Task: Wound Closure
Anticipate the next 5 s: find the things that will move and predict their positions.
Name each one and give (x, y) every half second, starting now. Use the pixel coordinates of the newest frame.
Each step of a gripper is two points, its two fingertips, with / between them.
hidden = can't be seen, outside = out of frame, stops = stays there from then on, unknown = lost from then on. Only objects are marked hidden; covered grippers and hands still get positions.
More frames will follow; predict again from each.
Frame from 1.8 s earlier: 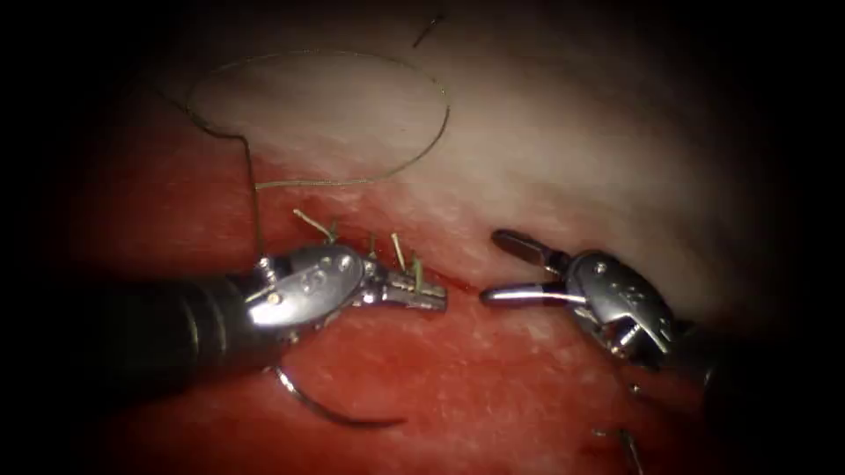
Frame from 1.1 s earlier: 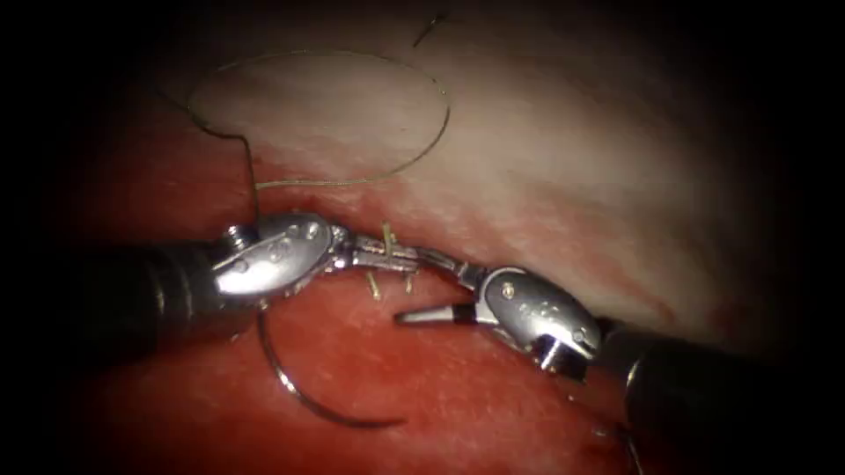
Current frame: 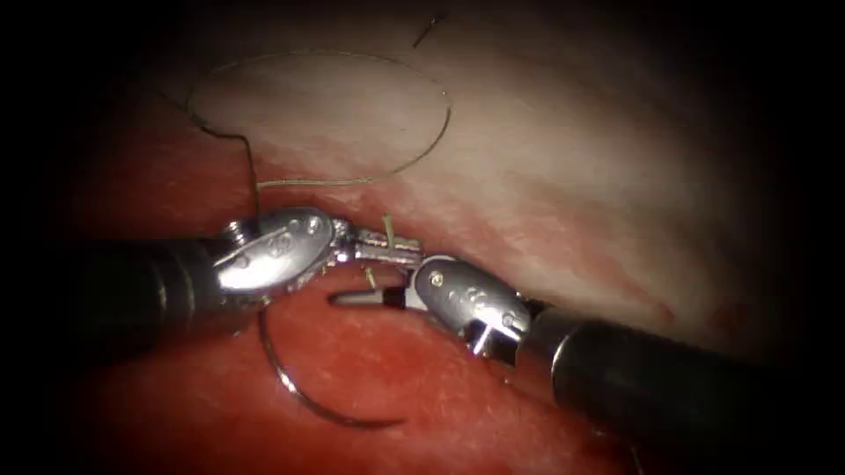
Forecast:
short green thread piece: (395, 248) (389, 260) (383, 272) (378, 284) (306, 269) (235, 254) (164, 239) hidden hidden (143, 268) (170, 220)
left gripper: (421, 245)/(420, 260) (418, 264)/(416, 278) (414, 282)/(412, 295) (411, 301)/(408, 313) (343, 270)/(341, 281) (275, 238)/(274, 250) (207, 207)/(207, 219) (114, 230)/(114, 241) outside (160, 174)/(164, 280) (178, 154)/(190, 220)
right gripper: (354, 251)/(329, 300) (346, 251)/(327, 289) (338, 251)/(325, 278) (330, 251)/(323, 268) (380, 255)/(370, 289) (430, 260)/(416, 311) (479, 264)/(462, 332) (478, 262)/(461, 332) (486, 259)/(467, 329) stops

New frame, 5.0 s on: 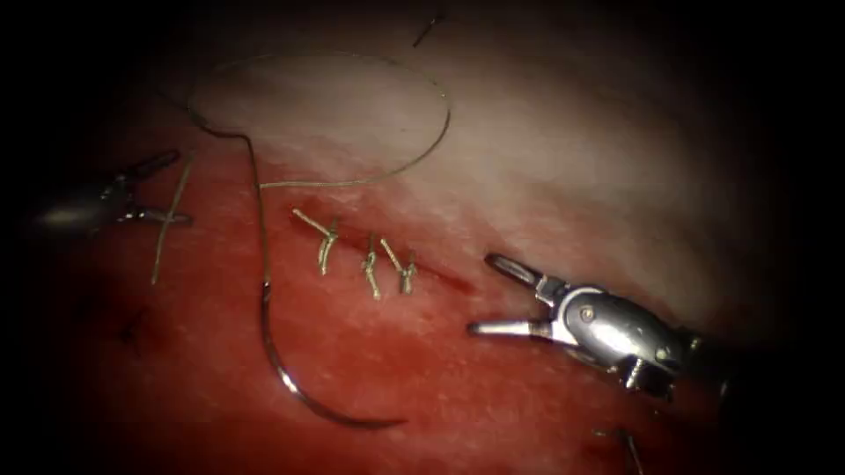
curved suture needle: (301, 381) (302, 380) (302, 380) (302, 380) (304, 381) (303, 385) (309, 364) (334, 306) (352, 282) (357, 293) (361, 295)
long green suture thread: (314, 132) (314, 132) (314, 132) (314, 132) (315, 132) (304, 138) (341, 141) (483, 123) (582, 120) (596, 133) (602, 135)
left gripper: (178, 154)/(190, 220) outside (180, 261)/(176, 339) (275, 337)/(278, 418) (342, 380)/(348, 458) (365, 391)/(369, 440) (380, 407)/(379, 424) (382, 388)/(376, 408) (383, 393)/(371, 413) (383, 407)/(368, 427) (388, 410)/(373, 430)
right gripper: (486, 257)/(467, 329) (486, 257)/(467, 327) (503, 256)/(483, 326) (510, 254)/(490, 323) (512, 253)/(491, 321) (506, 253)/(484, 320) (494, 251)/(475, 317) (471, 246)/(461, 309) (435, 242)/(434, 297) (387, 241)/(386, 287) (364, 241)/(361, 282)

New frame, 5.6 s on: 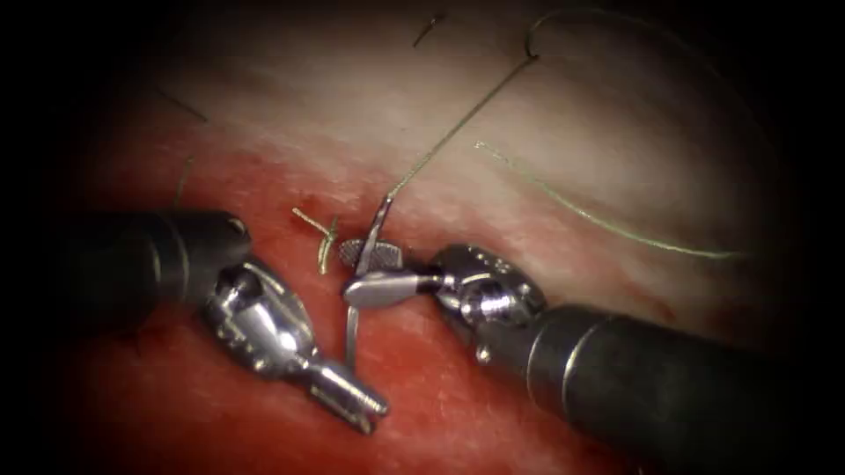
curved suture needle: (360, 296) (362, 297) (387, 320) (474, 274) (489, 230) (475, 205) (467, 204) (462, 206) (459, 209) (456, 216) (446, 244)
long green suture thread: (602, 135) (603, 136) (621, 157) (679, 175) (695, 158) (667, 147) (643, 172) (630, 202) (623, 222) (621, 230) (612, 259)
left gripper: (385, 410)/(371, 430) (388, 413)/(374, 433) (389, 351)/(327, 452) (402, 307)/(373, 406) (437, 284)/(434, 324) (434, 294)/(431, 332) (425, 302)/(421, 341) (418, 301)/(414, 344) (414, 300)/(409, 346) stops
right gripper: (341, 251)/(345, 290) (334, 252)/(337, 288) (366, 257)/(365, 272) (465, 202)/(462, 222) (495, 156)/(487, 179) (473, 142)/(464, 165) (463, 147)/(454, 169) (457, 155)/(448, 177) (453, 164)/(444, 185) (451, 172)/(442, 193) (439, 201)/(430, 221)

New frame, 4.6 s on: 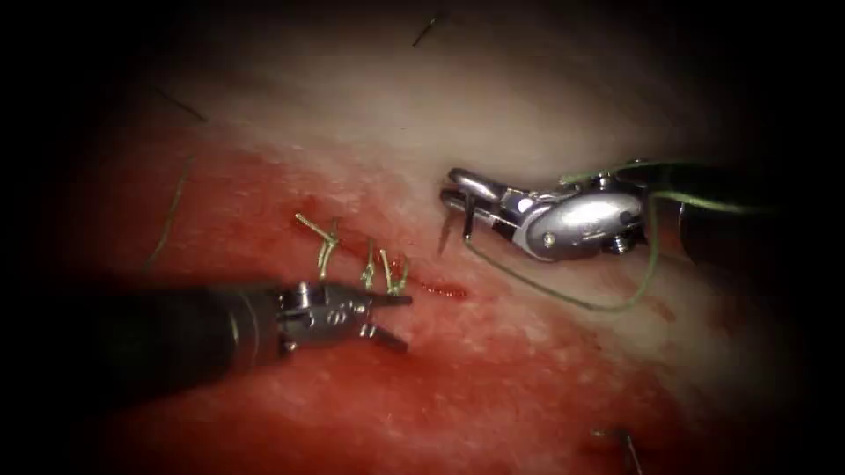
curved suture needle: (456, 218) (444, 251) (431, 293) (432, 306) (444, 287) (451, 271) (455, 262) (459, 254) (461, 250) (461, 242) (457, 233)
long green suture thread: (621, 231) (610, 267) (599, 319) (600, 340) (608, 326) (613, 309) (619, 295) (625, 281) (627, 274) (634, 251) (634, 201)
left gripper: (412, 301)/(407, 348) (411, 301)/(405, 348) (410, 300)/(404, 349) (413, 302)/(408, 351) (419, 307)/(415, 355) (422, 310)/(418, 358) stops
right gripper: (450, 173)/(441, 194) (436, 208)/(428, 228) (423, 265)/(415, 284) (424, 284)/(416, 304) (435, 263)/(427, 282) (442, 243)/(434, 263) (446, 232)/(437, 253) (450, 222)/(441, 243) (451, 216)/(442, 237) (452, 205)/(443, 227) (446, 183)/(438, 208)

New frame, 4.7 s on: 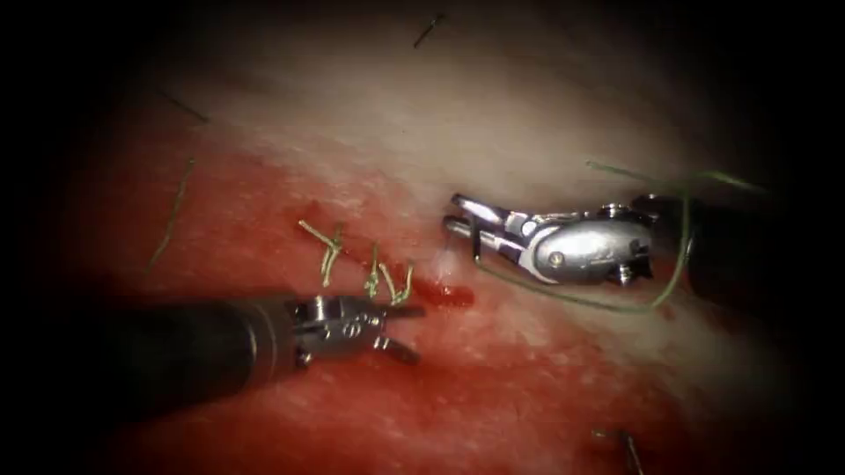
curved suture needle: (461, 237) (454, 230) (449, 226) (446, 229) (444, 238) (439, 254) (439, 269) (440, 294) (437, 285) (442, 274) (440, 302)
long green suture thread: (639, 236) (631, 177) (619, 143) (606, 126) (599, 117) (591, 108) (591, 106) (584, 112) (574, 112) (597, 119) (587, 129)
right gripper: (453, 198)/(444, 220) (442, 174)/(435, 199) (434, 152)/(428, 176) (430, 148)/(422, 168) (427, 161)/(420, 179) (413, 194)/(408, 209) (413, 220)/(409, 229) (411, 234)/(407, 245) (397, 205)/(392, 249) (416, 198)/(411, 214) (408, 230)/(404, 247)

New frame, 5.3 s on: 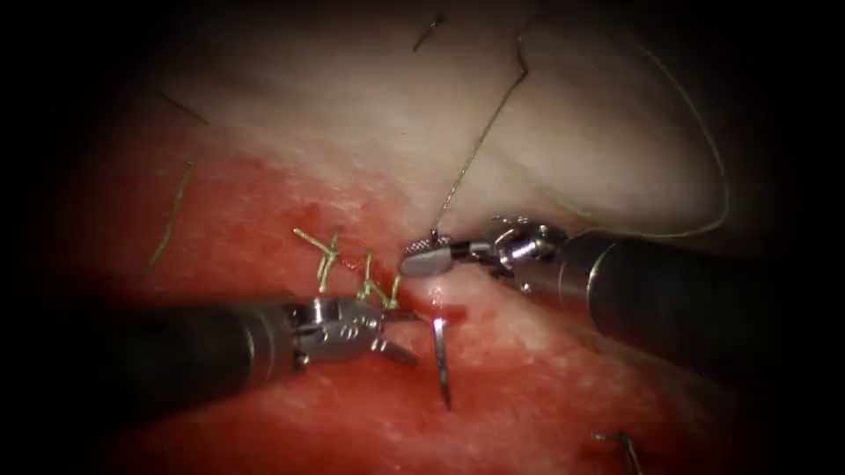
curved suture needle: (438, 318) (443, 293) (445, 281) (443, 279) (445, 297) (455, 315) (446, 306) (433, 282) (445, 241) (456, 233) (466, 247)
long green suture thread: (581, 136) (588, 135) (590, 136) (585, 136) (547, 143) (467, 162) (422, 183) (412, 215) (387, 269) (378, 289) (380, 287)
left gripper: (419, 315)/(416, 363) (420, 307)/(405, 358) (454, 320)/(429, 380) (481, 326)/(467, 367) (480, 323)/(478, 347) (484, 330)/(486, 352) (475, 342)/(475, 367) (464, 336)/(460, 365) (479, 310)/(475, 337) (491, 309)/(486, 334) (501, 323)/(495, 348)
right gripper: (404, 249)/(400, 267) (450, 217)/(446, 252) (472, 209)/(467, 252) (473, 218)/(468, 262) (479, 229)/(474, 274) (482, 241)/(477, 286) (477, 253)/(473, 300) (486, 261)/(483, 306) (511, 265)/(509, 303) (507, 264)/(505, 294) (484, 260)/(482, 282)

